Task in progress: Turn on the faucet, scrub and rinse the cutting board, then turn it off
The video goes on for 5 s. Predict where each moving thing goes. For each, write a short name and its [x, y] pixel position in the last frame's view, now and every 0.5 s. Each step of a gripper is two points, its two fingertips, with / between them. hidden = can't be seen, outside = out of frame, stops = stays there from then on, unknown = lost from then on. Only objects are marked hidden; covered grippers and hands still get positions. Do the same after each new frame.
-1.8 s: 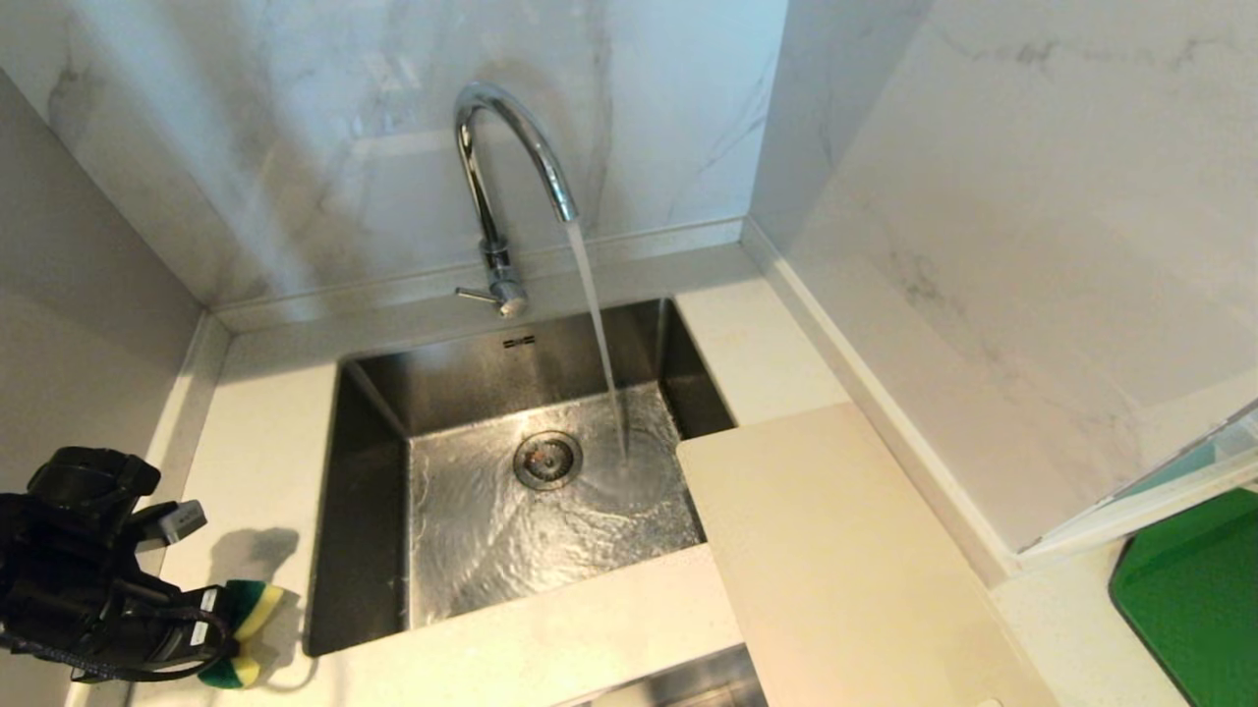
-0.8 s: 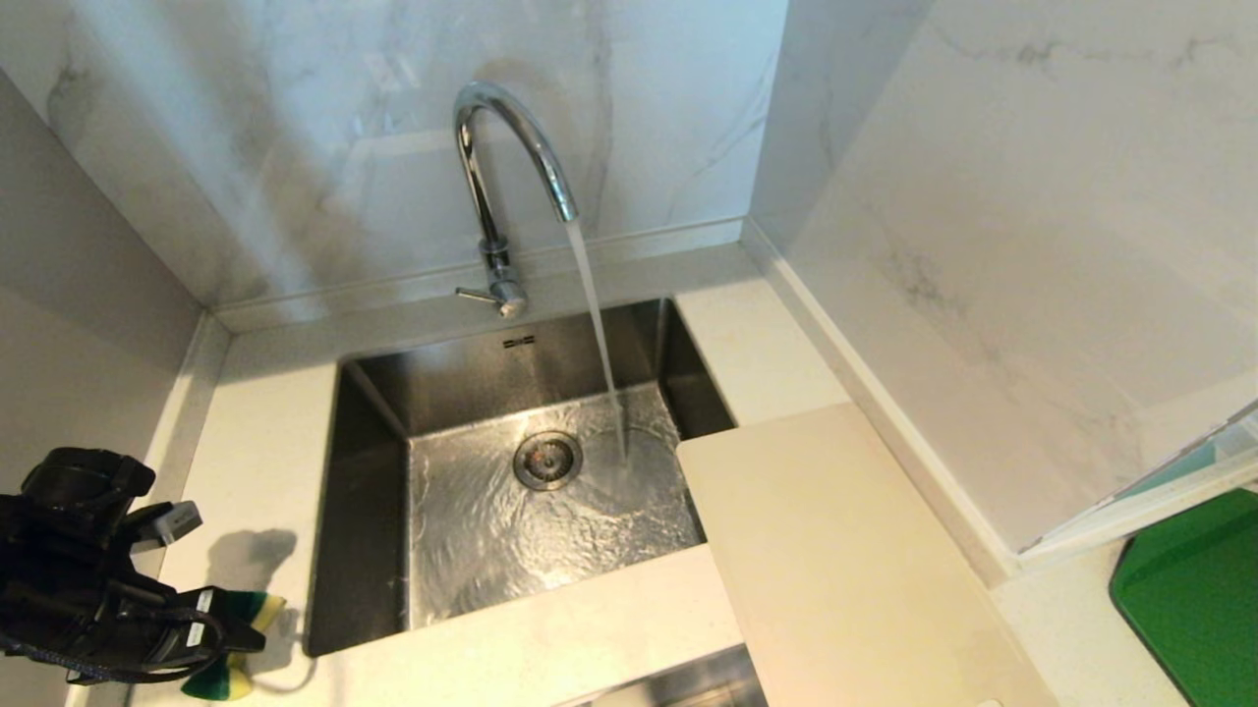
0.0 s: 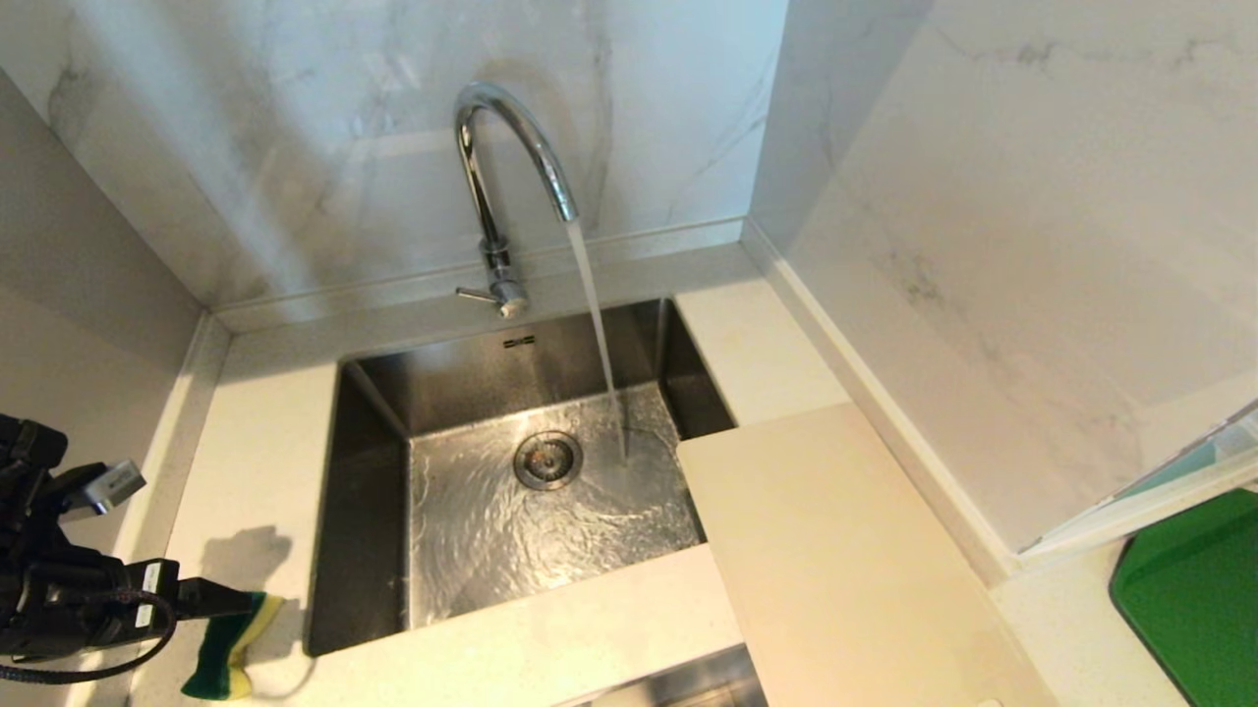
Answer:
robot's left gripper: [143, 632]/[244, 607] [210, 565]/[228, 562] [298, 471]/[300, 471] [391, 357]/[393, 356] [437, 308]/[438, 307] [454, 293]/[456, 293] [474, 306]/[475, 306] [470, 305]/[471, 304] [462, 290]/[463, 290] [458, 294]/[459, 293] [440, 305]/[442, 304]

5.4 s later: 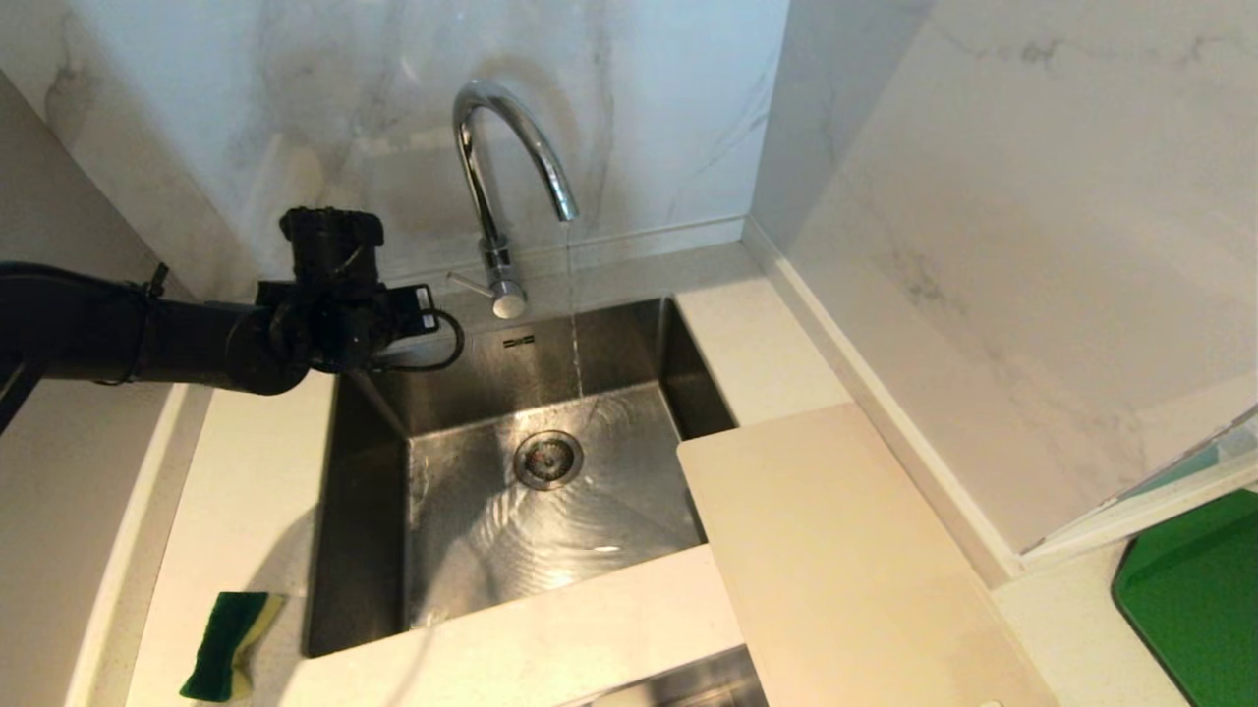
robot's left gripper: [404, 307]/[405, 307] [423, 288]/[424, 287] [426, 286]/[428, 285] [437, 295]/[439, 294] [448, 290]/[450, 289] [447, 288]/[448, 288] [453, 284]/[454, 284] [444, 284]/[445, 284] [356, 280]/[357, 280] [185, 291]/[187, 290] [78, 405]/[81, 404]

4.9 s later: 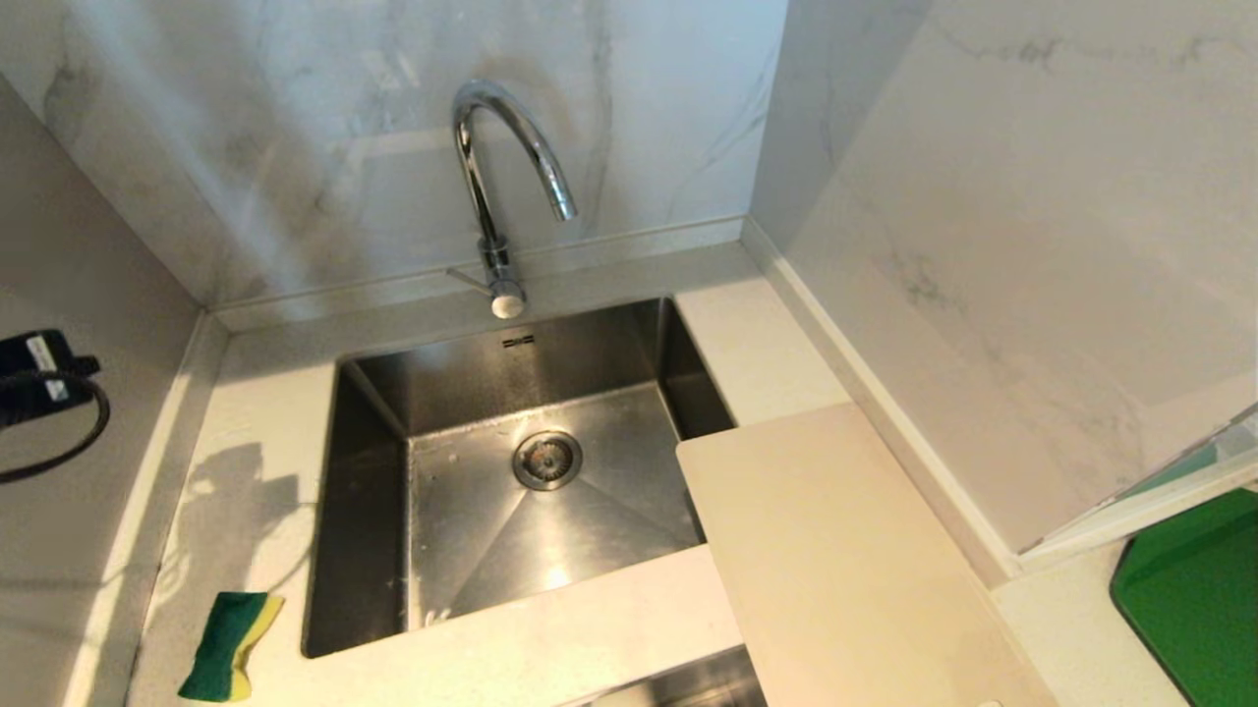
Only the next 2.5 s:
robot's left gripper: [87, 375]/[89, 374] [15, 575]/[18, 574] outside outside outside outside

